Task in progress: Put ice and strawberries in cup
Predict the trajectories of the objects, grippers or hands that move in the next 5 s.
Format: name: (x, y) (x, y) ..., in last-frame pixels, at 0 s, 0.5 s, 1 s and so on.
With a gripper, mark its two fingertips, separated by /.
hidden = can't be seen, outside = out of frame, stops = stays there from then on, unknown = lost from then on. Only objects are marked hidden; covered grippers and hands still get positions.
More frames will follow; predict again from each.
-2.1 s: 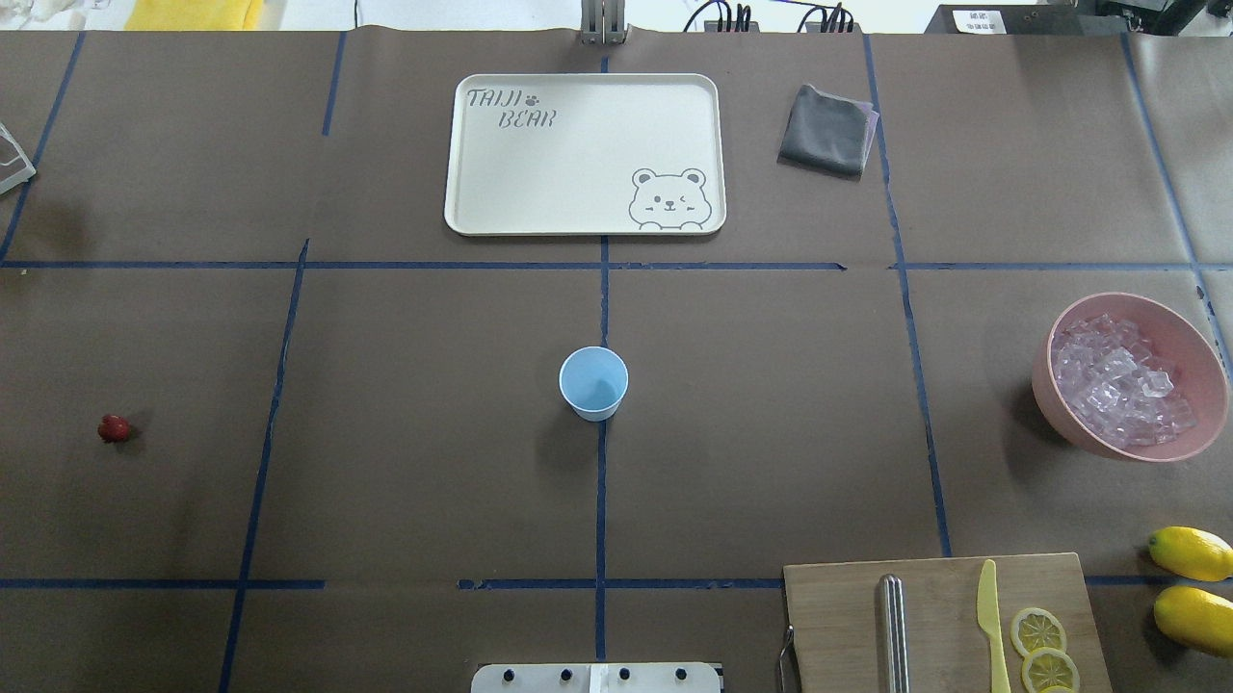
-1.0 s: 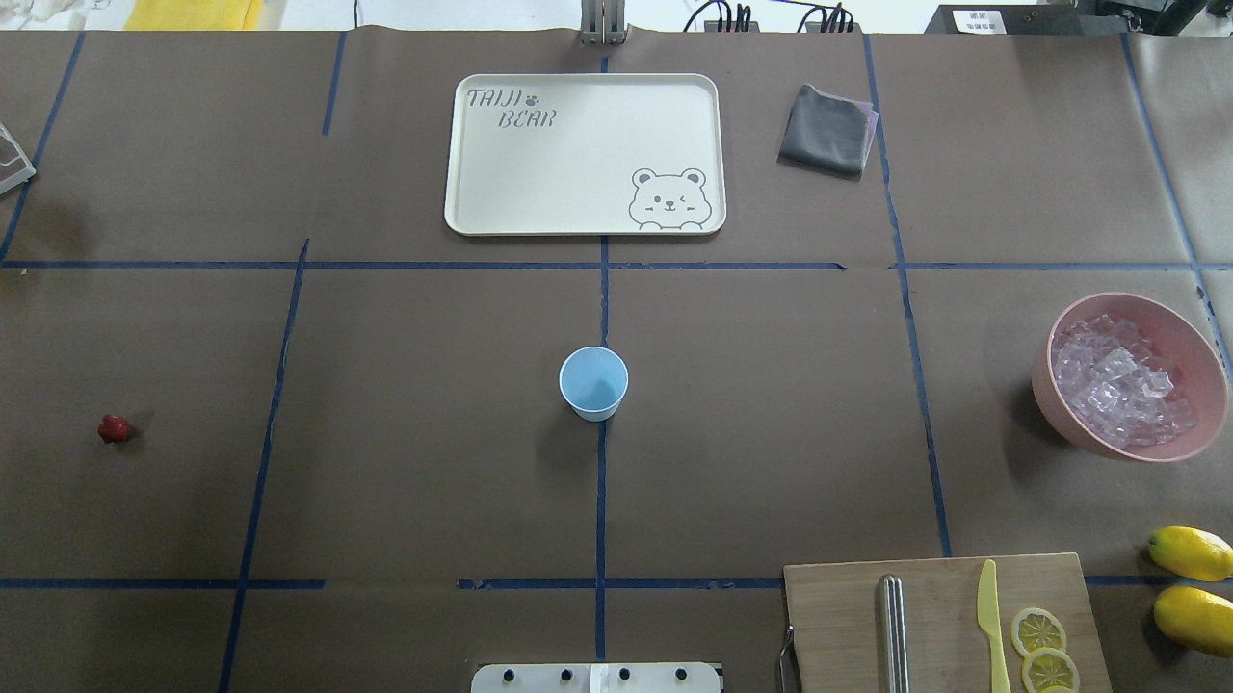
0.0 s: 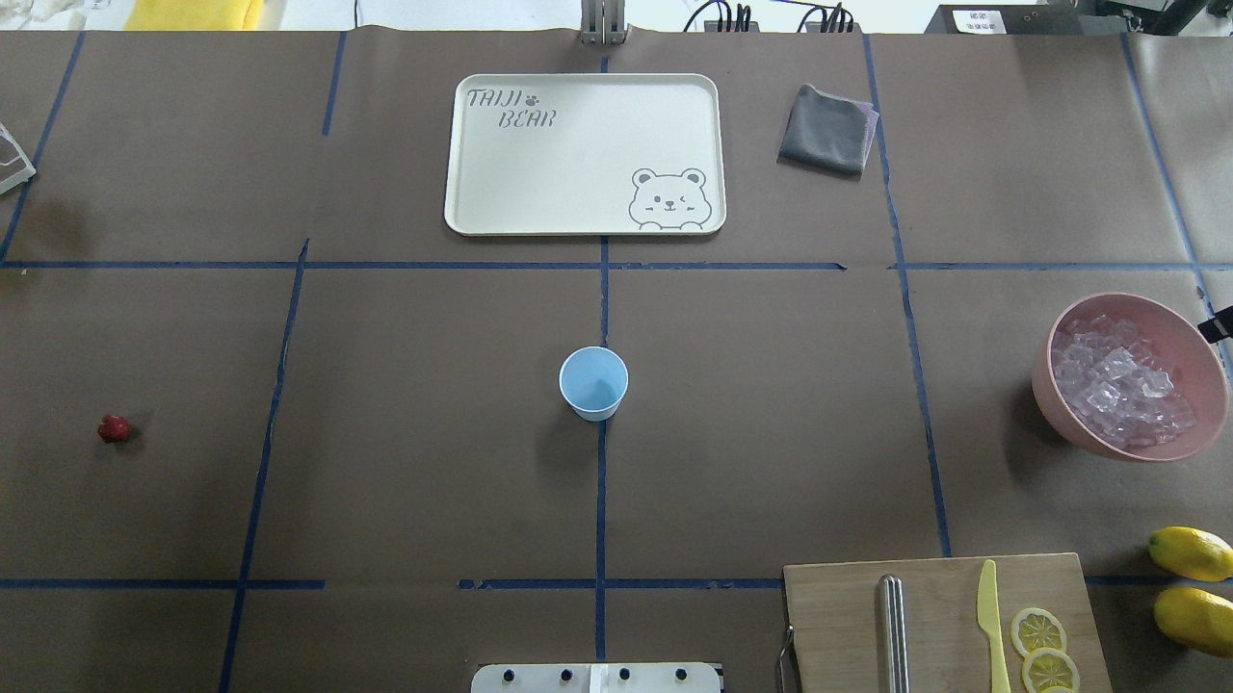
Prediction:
clear ice cube: (1154, 383) (1154, 383) (1154, 383) (1154, 383) (1154, 383) (1154, 383) (1154, 383) (1158, 382) (1172, 367) (1125, 313) (994, 286)
robot's right gripper: (1190, 347)/outside (1162, 379)/(1226, 358) (1155, 394)/(1212, 375) (1147, 396)/(1198, 378) (1137, 392)/(1186, 374) (1138, 395)/(1186, 377) (1141, 394)/(1178, 380) (1150, 389)/(1167, 383) (1180, 376)/(1197, 369) (1130, 306)/(1147, 300) (897, 282)/(916, 280)

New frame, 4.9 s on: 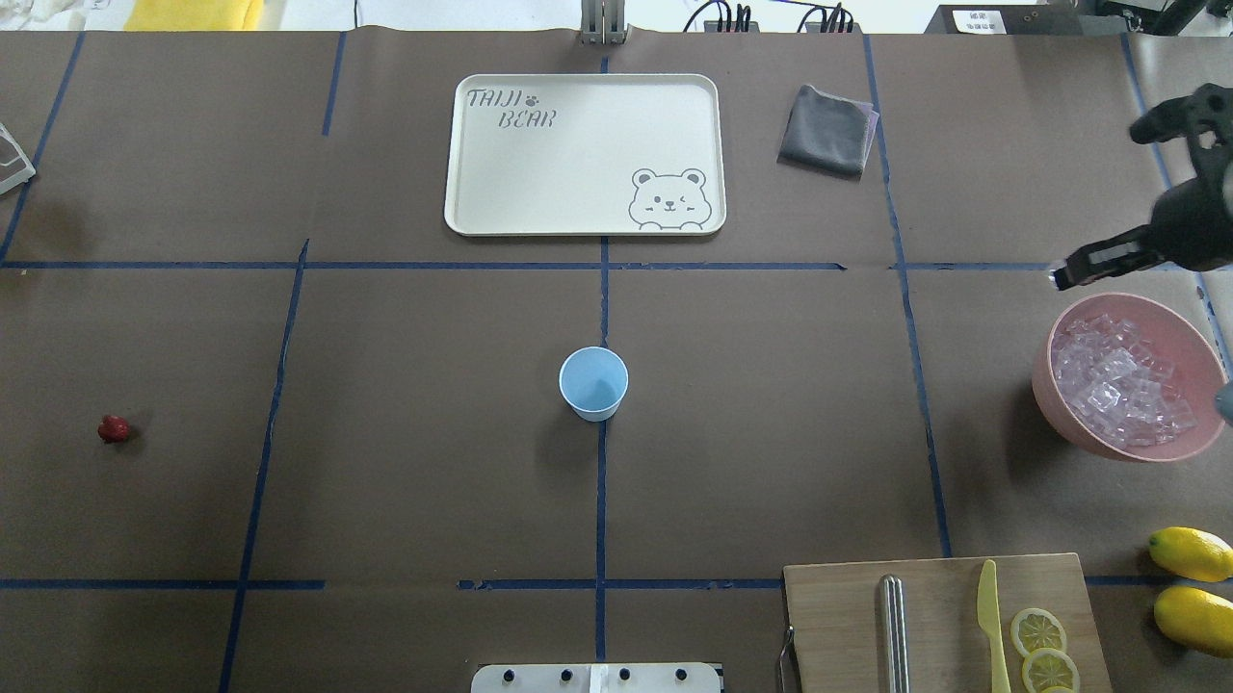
clear ice cube: (1058, 275) (739, 329) hidden hidden hidden (599, 395) stops
robot's right gripper: (949, 279)/(967, 276) (713, 327)/(734, 326) (584, 363)/(605, 362) (580, 372)/(600, 372) (576, 377)/(611, 375) (551, 376)/(631, 372) (577, 356)/(659, 350) (768, 318)/(850, 296) (952, 299)/(1026, 266) (1073, 310)/(1140, 271) (1130, 322)/(1193, 284)

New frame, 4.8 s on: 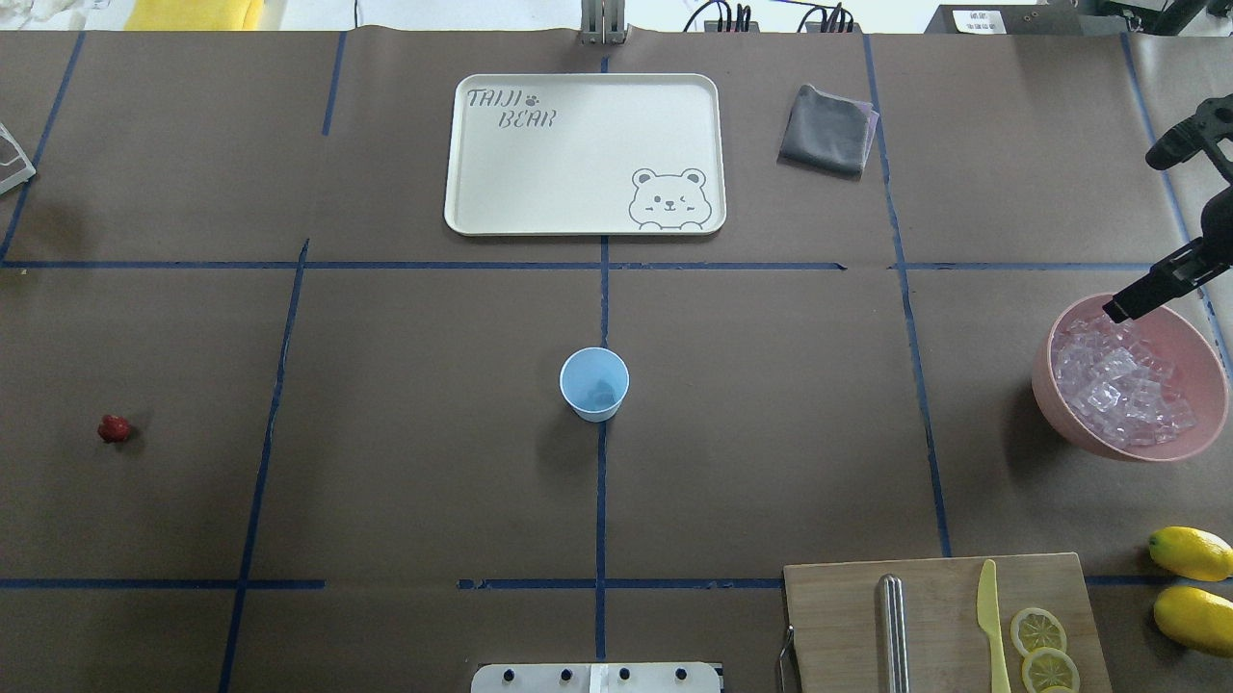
clear ice cube: (1117, 364) (1117, 364) (1117, 364) (1117, 364) (1117, 364) (1117, 364) (1118, 364) (1141, 343) (1156, 300) (1017, 259) (857, 288)
robot's right gripper: (1114, 315)/(1177, 275) (1128, 321)/(1193, 288) (1093, 316)/(1154, 295) (1087, 354)/(1145, 333) (1096, 376)/(1151, 356) (1100, 379)/(1145, 362) (1109, 374)/(1126, 367) (1129, 365)/(1146, 359) (1161, 312)/(1181, 306) (1015, 268)/(1036, 264) (786, 303)/(809, 302)

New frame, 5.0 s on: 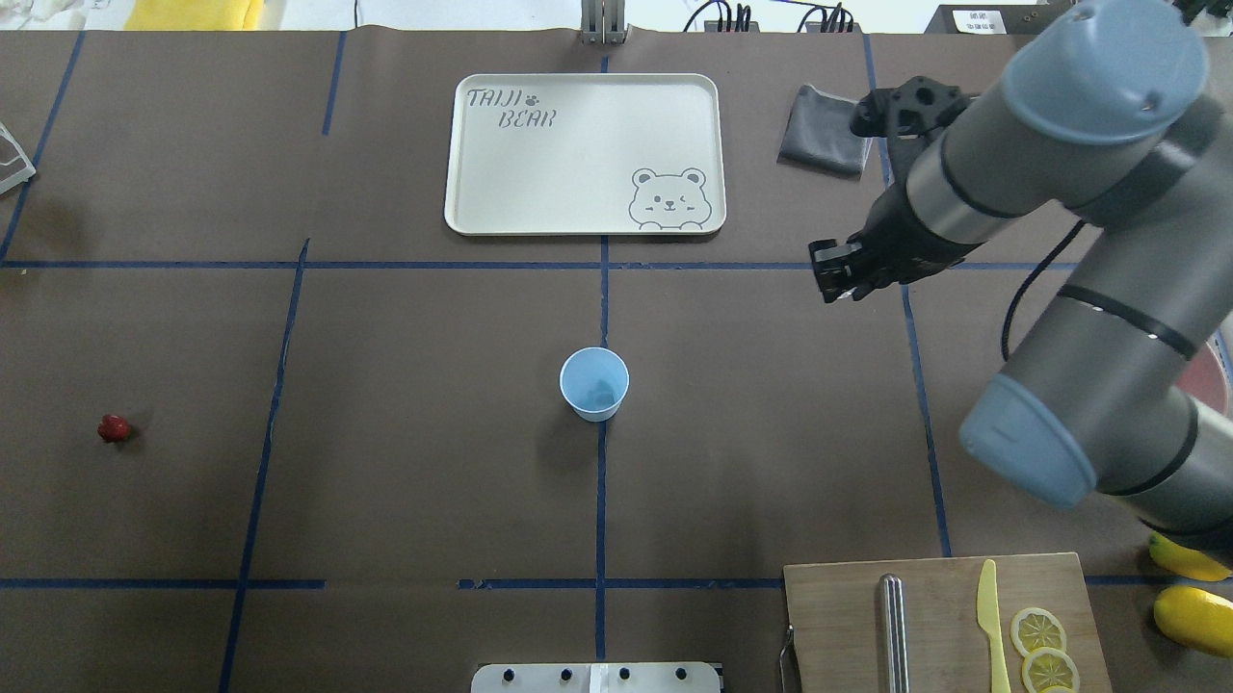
clear ice cube: (844, 291) hidden hidden hidden hidden hidden hidden hidden (591, 389) stops
robot's right gripper: (770, 308)/(793, 306) (644, 350)/(668, 350) (610, 373)/(632, 373) (594, 387)/(615, 386) (580, 389)/(622, 387) (560, 372)/(641, 368) (653, 322)/(736, 310) (859, 295)/(937, 267) (1073, 273)/(1145, 239) (1134, 297)/(1202, 265) (1091, 339)/(1159, 314)

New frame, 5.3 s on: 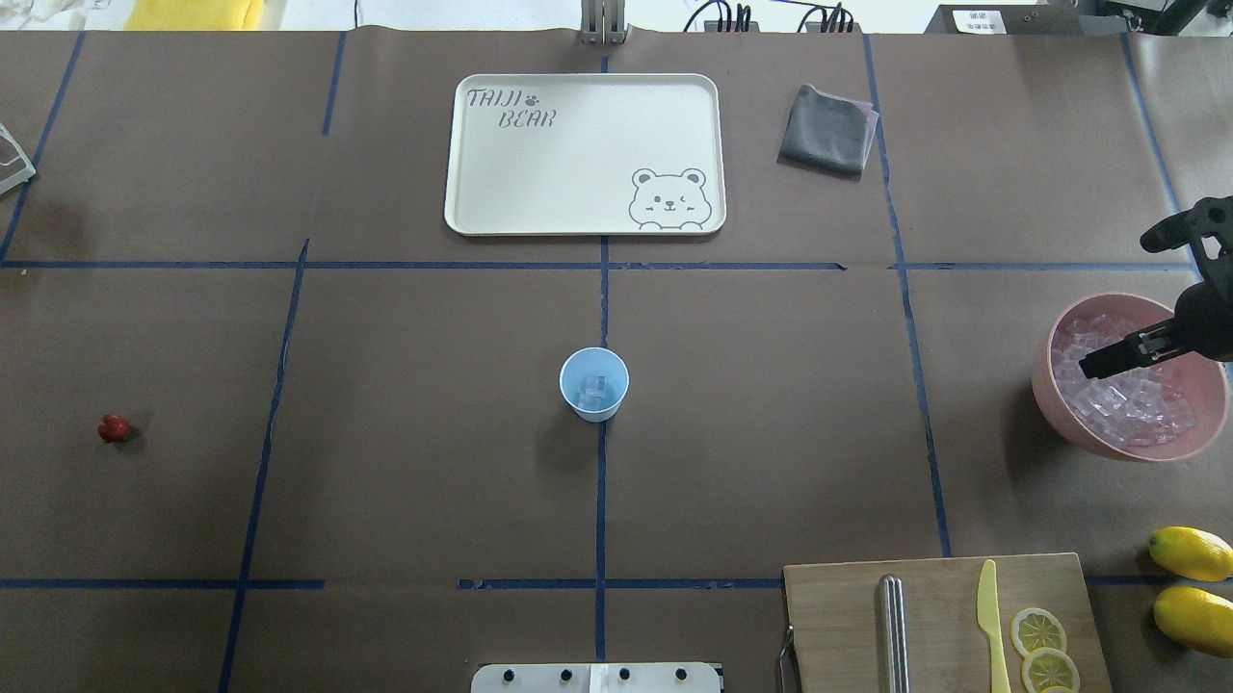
clear ice cube: (1102, 397) (1102, 397) (1102, 397) (1102, 397) (1102, 397) (1102, 397) (1112, 386) (1137, 360) (1132, 331) (978, 339) (805, 353)
robot's right gripper: (1085, 369)/(1153, 344) (1086, 391)/(1145, 369) (1086, 399)/(1143, 377) (1082, 406)/(1137, 385) (1084, 408)/(1136, 388) (1092, 405)/(1121, 394) (1096, 402)/(1115, 394) (1134, 368)/(1155, 361) (1106, 308)/(1128, 301) (917, 269)/(942, 265) (685, 307)/(711, 306)

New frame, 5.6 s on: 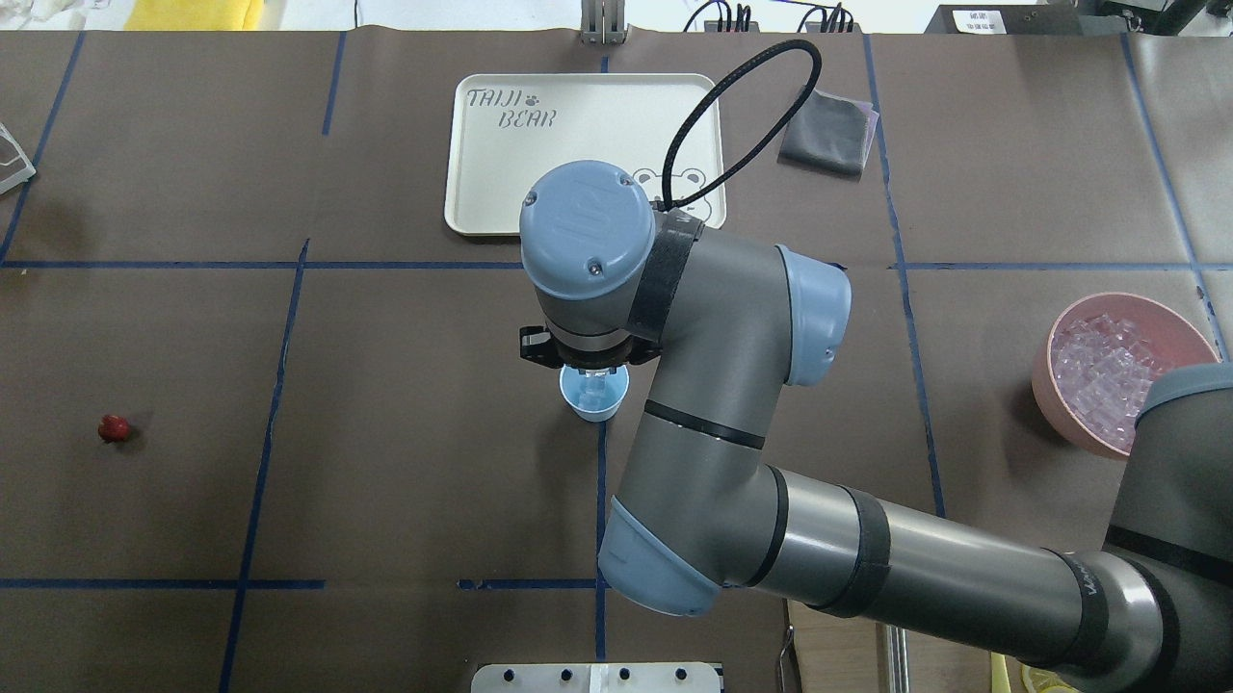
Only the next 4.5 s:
robot's left gripper: outside outside outside outside outside outside outside outside outside/(6, 353) (27, 382)/(101, 393)
robot's right gripper: (585, 364)/(610, 363) (576, 374)/(619, 371) (559, 355)/(641, 351) (636, 244)/(720, 237) (878, 147)/(956, 127) outside outside outside outside outside

